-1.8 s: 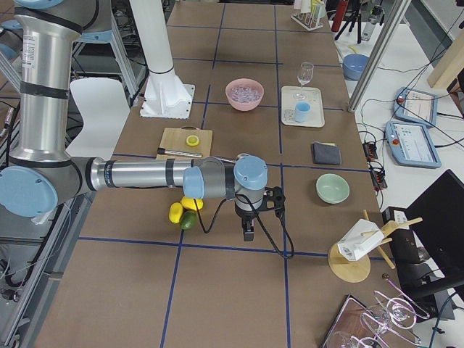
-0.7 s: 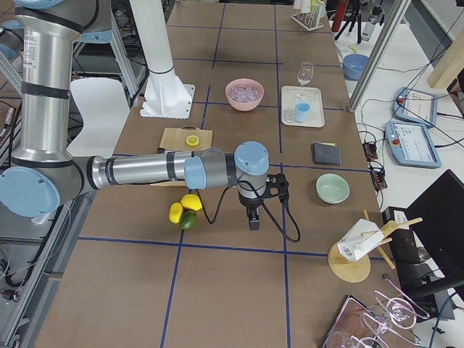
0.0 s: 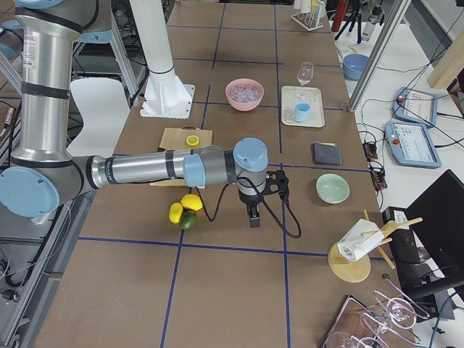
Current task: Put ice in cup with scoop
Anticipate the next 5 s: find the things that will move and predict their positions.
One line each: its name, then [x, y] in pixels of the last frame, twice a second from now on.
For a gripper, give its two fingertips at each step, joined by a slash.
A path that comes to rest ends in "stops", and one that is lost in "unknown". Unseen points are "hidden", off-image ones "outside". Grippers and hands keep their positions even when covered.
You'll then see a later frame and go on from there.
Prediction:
robot's left gripper: outside outside outside/[266, 5] [272, 21]/[260, 24] [267, 43]/[253, 44] [260, 65]/[245, 66] [250, 77]/[235, 76] [248, 85]/[233, 84] stops
robot's right gripper: [250, 199]/[254, 223] [250, 198]/[254, 222] [251, 198]/[254, 222] [251, 198]/[255, 222] [252, 196]/[257, 220] [253, 194]/[258, 218] [253, 193]/[258, 216] [253, 190]/[258, 213] [255, 165]/[258, 186] [247, 142]/[248, 161] [234, 144]/[233, 160]

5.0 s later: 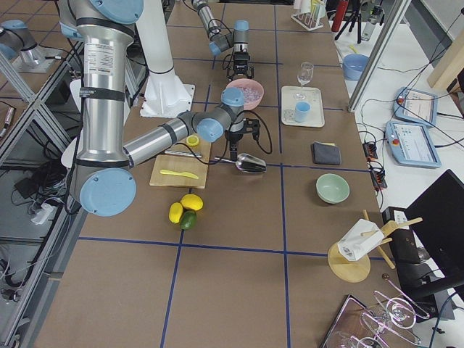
metal scoop: [246, 163] [246, 163] [246, 163] [246, 162] [246, 161] [247, 148] [247, 132] [245, 118] [244, 103] [242, 90] [241, 89]
robot's right gripper: [234, 144]/[234, 160] [225, 147]/[223, 161] [222, 155]/[221, 166] [222, 157]/[221, 162] [222, 158]/[222, 162] [221, 150]/[221, 154] [223, 131]/[223, 134] [226, 107]/[228, 109] [226, 99]/[230, 101] [227, 95]/[230, 97] [225, 92]/[229, 94]

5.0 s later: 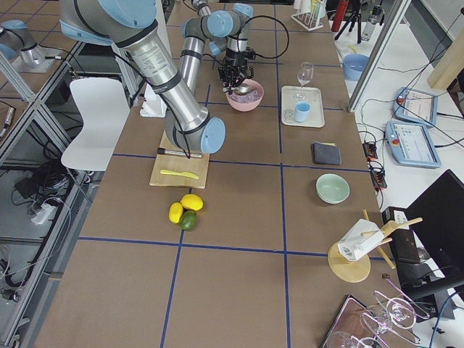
robot's right gripper: [226, 93]/[229, 94] [224, 85]/[228, 86] [221, 85]/[225, 86] [217, 87]/[220, 89] [216, 91]/[219, 92] [220, 95]/[223, 97] [223, 103]/[226, 105] [223, 108]/[226, 110] [223, 111]/[226, 113] [221, 108]/[225, 109] [225, 101]/[229, 103]

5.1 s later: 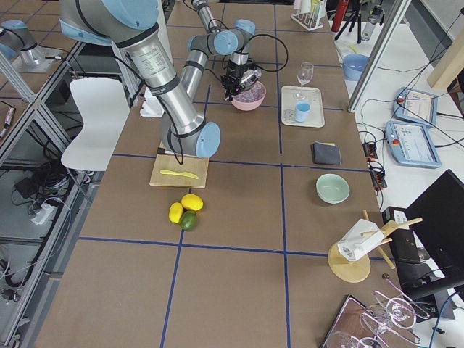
metal scoop: [246, 83] [265, 74] [282, 78] [289, 83] [292, 89] [293, 93] [293, 97] stops
robot's right gripper: [227, 99]/[230, 101] [241, 87]/[243, 90] [257, 85]/[259, 87] [261, 94]/[262, 97] [267, 97]/[268, 99] [272, 98]/[275, 100] [272, 102]/[276, 104] stops

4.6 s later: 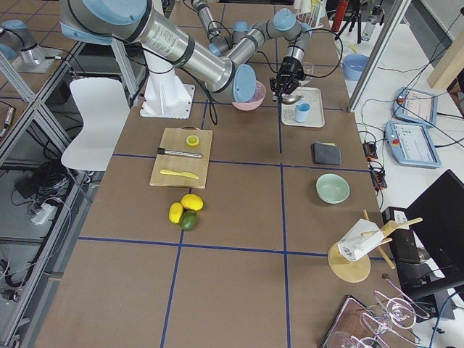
metal scoop: [289, 99] [291, 96] [292, 94] [292, 94] [291, 101] [289, 109] [282, 116] [276, 124] [272, 127] [272, 127] [270, 133]
robot's left gripper: [247, 87]/[232, 87] [246, 87]/[231, 86] [246, 87]/[231, 86] [247, 86]/[232, 86] [252, 82]/[237, 82] [260, 75]/[245, 76] [269, 64]/[255, 66] [285, 38]/[273, 44] [289, 9]/[280, 17] outside outside
robot's right gripper: [274, 102]/[278, 103] [275, 103]/[279, 104] [276, 102]/[281, 103] [276, 95]/[280, 96] [275, 104]/[278, 106] [262, 120]/[264, 123] [249, 129]/[250, 133] [245, 134]/[245, 137] [244, 135]/[245, 138] stops

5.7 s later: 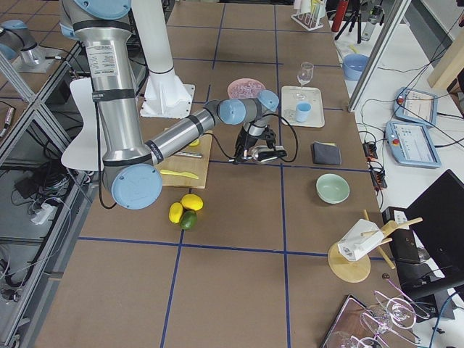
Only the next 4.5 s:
metal scoop: [262, 154] [253, 159] [251, 163] [249, 167] [249, 167] [249, 167] [249, 167] [249, 167] hidden [249, 167]
robot's right gripper: [235, 160]/[235, 163] [225, 161]/[225, 165] [223, 168]/[223, 171] [222, 167]/[222, 170] [224, 160]/[223, 170] [233, 151]/[233, 166] [255, 157]/[256, 172] [265, 180]/[270, 199] [250, 207]/[252, 231] [235, 221]/[236, 246]

